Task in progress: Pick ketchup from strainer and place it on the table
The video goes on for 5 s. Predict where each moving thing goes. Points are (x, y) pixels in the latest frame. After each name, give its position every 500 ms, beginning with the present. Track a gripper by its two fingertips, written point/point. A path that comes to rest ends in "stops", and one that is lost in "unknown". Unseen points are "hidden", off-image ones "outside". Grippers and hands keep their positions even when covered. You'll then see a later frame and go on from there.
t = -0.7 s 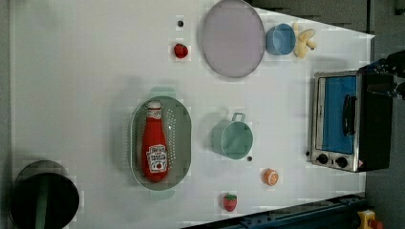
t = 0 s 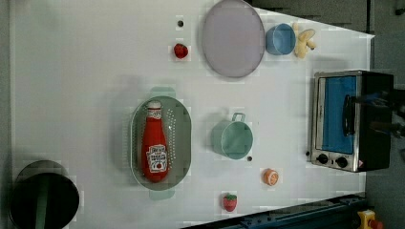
red ketchup bottle: (154, 144) (154, 144) (154, 144) (154, 144) (154, 144) (154, 144) (160, 142) (173, 137) (218, 106) (264, 75) (286, 78)
black robot gripper: (354, 99)/(370, 126) (286, 118)/(302, 138) (219, 138)/(233, 151) (159, 155)/(172, 162) (149, 157)/(166, 162) (143, 158)/(163, 161) (147, 157)/(169, 160) (158, 152)/(181, 157) (202, 118)/(227, 127) (245, 84)/(272, 97) (271, 84)/(295, 97)

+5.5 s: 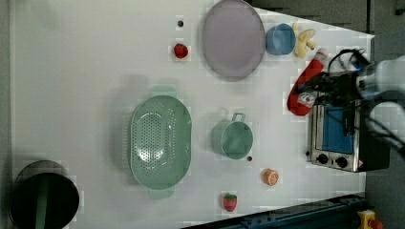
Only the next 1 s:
red ketchup bottle: (306, 85) (274, 106) (259, 111)
black robot gripper: (296, 89)/(315, 102) (267, 111)/(283, 121) (262, 108)/(283, 118)

